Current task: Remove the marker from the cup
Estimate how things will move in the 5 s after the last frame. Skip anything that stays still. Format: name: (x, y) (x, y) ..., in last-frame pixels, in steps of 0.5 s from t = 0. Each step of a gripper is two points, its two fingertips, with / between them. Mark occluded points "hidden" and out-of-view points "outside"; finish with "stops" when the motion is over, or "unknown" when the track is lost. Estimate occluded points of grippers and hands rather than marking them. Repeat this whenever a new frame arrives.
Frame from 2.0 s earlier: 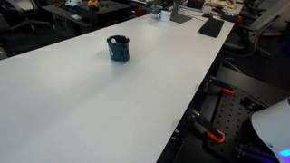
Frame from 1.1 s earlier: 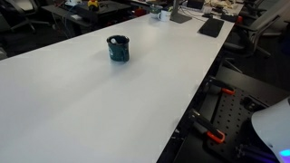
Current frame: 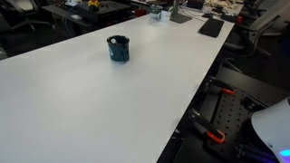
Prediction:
gripper: outside outside outside (120, 17)/(101, 11) (123, 18)/(103, 11) (129, 25)/(110, 21) (130, 27)/(112, 24) (129, 32)/(112, 29) (124, 30)/(106, 30) (121, 40)/(104, 42) (118, 44)/(108, 45)

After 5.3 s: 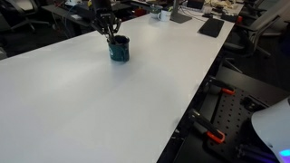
gripper: (114, 43)/(112, 44) (116, 42)/(116, 42) (117, 33)/(117, 33) (115, 24)/(110, 28) (118, 22)/(110, 31) (118, 20)/(108, 33) (117, 25)/(105, 36) (111, 25)/(97, 34) (102, 28)/(88, 39) stops

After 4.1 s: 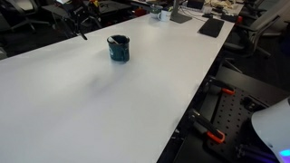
gripper: (101, 28)/(87, 39) (101, 29)/(87, 40) (100, 29)/(86, 40) (88, 22)/(72, 35) (79, 9)/(60, 23) (75, 0)/(54, 13) (73, 0)/(52, 12) (77, 15)/(55, 22) (95, 32)/(76, 38) (106, 40)/(87, 47) (113, 43)/(95, 50)

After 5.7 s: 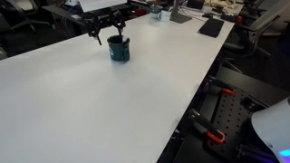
gripper: (120, 38)/(102, 44) (125, 37)/(106, 43) (133, 30)/(117, 39) (132, 29)/(117, 39) (121, 28)/(107, 38) (115, 34)/(99, 41) (117, 35)/(99, 41) (121, 37)/(104, 43) (128, 38)/(113, 43) (129, 37)/(115, 42) (127, 38)/(119, 41)

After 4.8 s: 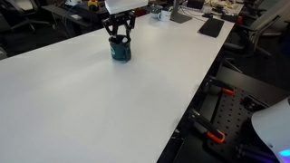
white marker with red cap: (121, 46) (121, 46) (121, 46) (120, 47) (119, 45) (119, 38) (111, 25) (91, 18) (74, 33) (67, 45) (70, 52)
gripper: (128, 38)/(118, 41) (128, 40)/(120, 43) (124, 42)/(122, 43) (124, 42)/(121, 43) (120, 42)/(117, 43) (121, 35)/(118, 36) (114, 20)/(111, 22) (91, 14)/(89, 17) (75, 29)/(73, 32) (69, 42)/(68, 44) (70, 44)/(69, 47)

